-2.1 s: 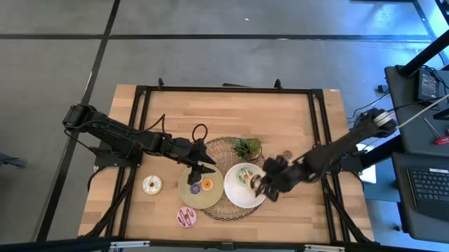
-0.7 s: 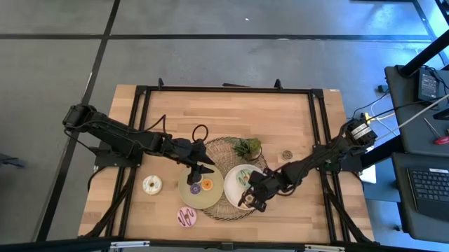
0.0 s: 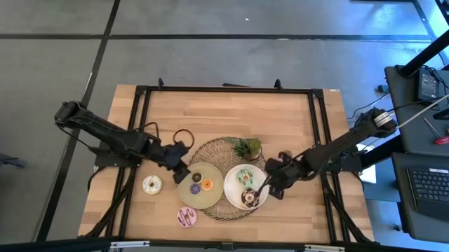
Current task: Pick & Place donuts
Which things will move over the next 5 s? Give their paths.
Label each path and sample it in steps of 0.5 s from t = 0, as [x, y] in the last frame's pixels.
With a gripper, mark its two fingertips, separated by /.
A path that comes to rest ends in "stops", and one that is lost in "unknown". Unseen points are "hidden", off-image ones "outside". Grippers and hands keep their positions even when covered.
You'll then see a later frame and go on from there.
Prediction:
white sprinkled donut: [152, 185] [152, 185] hidden hidden hidden hidden [154, 184] [174, 172] [200, 156] [217, 146] [222, 145]
robot's left gripper: [187, 167]/[190, 172] [159, 172]/[164, 175] [151, 176]/[157, 178] [145, 179]/[151, 181] [143, 179]/[150, 181] [143, 179]/[150, 181] [148, 184]/[149, 184] [166, 172]/[166, 172] [199, 149]/[200, 150] [217, 144]/[218, 145] [218, 139]/[218, 140]
robot's right gripper: [267, 181]/[269, 175] [271, 164]/[275, 159] [269, 165]/[271, 160] [268, 164]/[271, 159] [268, 164]/[271, 159] [268, 164]/[271, 159] [268, 164]/[271, 159] [262, 157]/[264, 151] [255, 151]/[258, 145] [237, 163]/[239, 155] [225, 162]/[228, 154]

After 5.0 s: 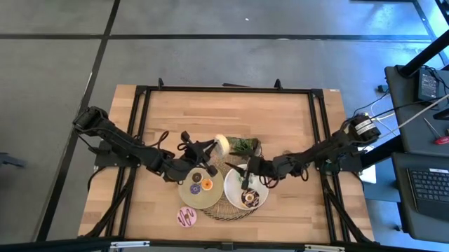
white sprinkled donut: [222, 145] [219, 138] [219, 135] [220, 134] [221, 134] [224, 142] [234, 174] [236, 186] [235, 190] stops
robot's left gripper: [218, 139]/[218, 140] [213, 133]/[214, 134] [213, 129]/[214, 130] [215, 129]/[216, 130] [215, 129]/[217, 131] [208, 140]/[214, 147] [199, 147]/[205, 153] stops
robot's right gripper: [225, 162]/[228, 154] [222, 152]/[227, 141] [222, 147]/[227, 136] [221, 144]/[223, 138] [222, 142]/[222, 141] [227, 140]/[227, 139] [241, 184]/[241, 184] [236, 193]/[237, 193] [237, 196]/[237, 195] [237, 198]/[238, 194] [238, 197]/[240, 192]

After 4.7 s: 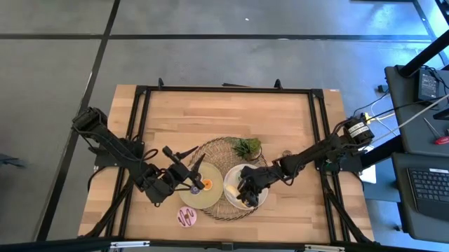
small brown sprinkled donut: [287, 155] [287, 155] [287, 155] hidden hidden hidden hidden hidden hidden [234, 156] [224, 156]
robot's left gripper: [199, 147]/[205, 153] [199, 147]/[205, 153] [199, 147]/[205, 153] [200, 148]/[206, 154] [201, 147]/[207, 153] [201, 147]/[207, 153] [201, 147]/[207, 153] [201, 147]/[207, 153] [211, 157]/[215, 164] [217, 160]/[219, 166] [219, 155]/[222, 160]
robot's right gripper: [237, 198]/[238, 194] [239, 196]/[240, 192] [245, 188]/[247, 183] [275, 158]/[280, 154] [288, 154]/[293, 151] [290, 154]/[294, 153] [287, 156]/[291, 154] [288, 155]/[289, 155] [261, 146]/[261, 146] [232, 155]/[232, 155] [224, 155]/[224, 154]

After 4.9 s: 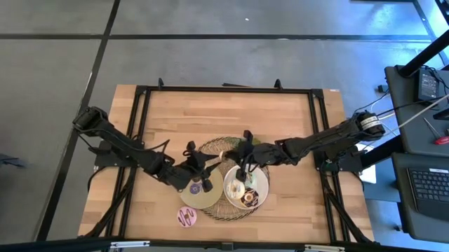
small brown sprinkled donut: [224, 156] [224, 156] [222, 158] [213, 169] [206, 178] [202, 182] stops
robot's left gripper: [219, 156]/[221, 162] [220, 155]/[222, 159] [221, 159]/[221, 159] [215, 161]/[215, 161] [203, 185]/[203, 185] [201, 185]/[201, 185] [202, 185]/[202, 185] [201, 185]/[201, 185] [199, 183]/[199, 183] [199, 184]/[199, 185] [195, 183]/[197, 185]
robot's right gripper: [224, 155]/[224, 154] [223, 155]/[224, 154] [223, 155]/[224, 154] [227, 158]/[228, 150] [239, 159]/[240, 150] [243, 153]/[245, 145] stops

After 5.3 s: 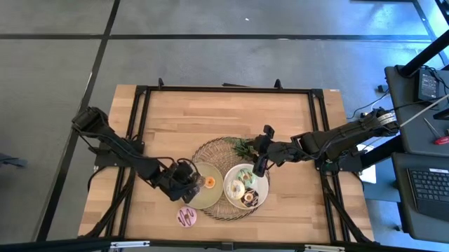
robot's left gripper: [194, 182]/[196, 186] [190, 190]/[192, 194] [180, 208]/[181, 213] [184, 210]/[183, 216] [185, 209]/[185, 218] [185, 217]/[185, 223] [180, 215]/[180, 219] [180, 215]/[180, 219] [181, 211]/[182, 220] [181, 207]/[184, 216] [182, 204]/[185, 212]

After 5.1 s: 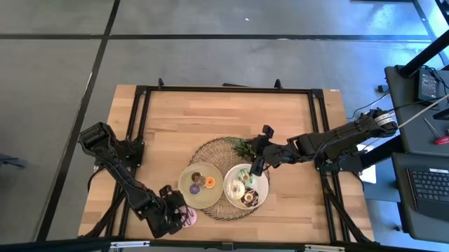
pink drizzled donut: [187, 217] [187, 217] [187, 218] [184, 223] [203, 188] [211, 165] [216, 151] [219, 151] [225, 155] [238, 164] [251, 173]
robot's left gripper: [183, 205]/[185, 213] [183, 206]/[186, 214] [183, 209]/[185, 217] [183, 218]/[183, 218] [200, 184]/[201, 185] [209, 154]/[210, 155] [211, 147]/[212, 148] [215, 149]/[216, 150] [215, 150]/[216, 151] [208, 153]/[212, 160] [200, 154]/[207, 162]
robot's right gripper: [242, 151]/[245, 143] [242, 151]/[245, 143] [243, 151]/[245, 143] [243, 151]/[245, 143] [240, 151]/[242, 143] [226, 159]/[228, 151] [226, 159]/[228, 151] [223, 158]/[226, 150] [224, 155]/[225, 154] [226, 154]/[227, 153] [253, 172]/[254, 171]

